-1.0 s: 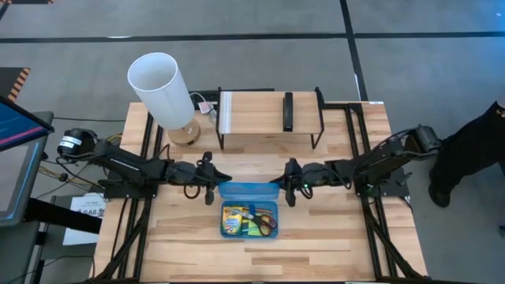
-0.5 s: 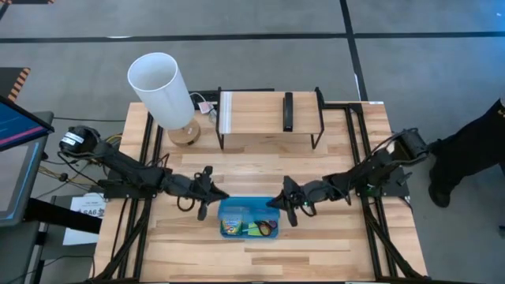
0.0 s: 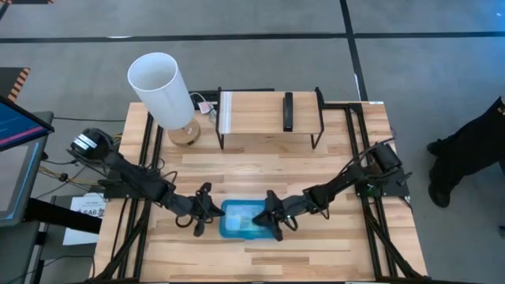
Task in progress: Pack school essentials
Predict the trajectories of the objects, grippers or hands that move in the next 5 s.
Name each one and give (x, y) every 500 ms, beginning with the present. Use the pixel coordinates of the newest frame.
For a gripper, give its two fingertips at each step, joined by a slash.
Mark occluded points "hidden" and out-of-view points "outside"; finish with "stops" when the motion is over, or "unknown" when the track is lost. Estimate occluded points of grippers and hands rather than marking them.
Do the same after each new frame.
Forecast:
blue plastic pencil box: (248, 219) (248, 220) (248, 221) (256, 215) (253, 218) (252, 215) (255, 212) stops
robot's left gripper: (225, 214)/(225, 214) (228, 222)/(228, 222) (228, 220)/(228, 220) (227, 218)/(227, 218) (222, 213)/(222, 213) (222, 212)/(222, 212) (216, 198)/(216, 198) (221, 158)/(221, 158) (193, 145)/(193, 145) (183, 151)/(183, 151) (192, 161)/(192, 161)
robot's right gripper: (253, 221)/(253, 221) (256, 227)/(256, 226) (258, 218)/(258, 218) (259, 215)/(259, 214) (265, 233)/(265, 232) (262, 227)/(262, 226) (262, 214)/(262, 214) (271, 188)/(271, 188) (297, 171)/(297, 171) (310, 163)/(310, 162) (314, 157)/(314, 156)

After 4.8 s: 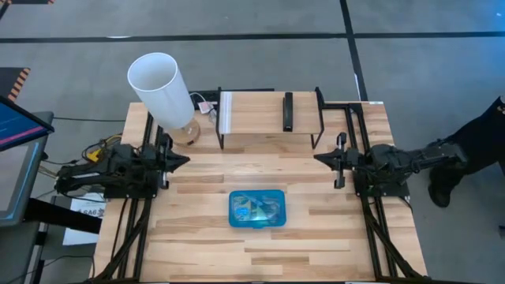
robot's left gripper: (189, 158)/(189, 158) (193, 163)/(193, 163) (193, 166)/(193, 166) (191, 168)/(191, 168) (193, 172)/(193, 172) (196, 170)/(196, 170) (197, 162)/(197, 162) stops

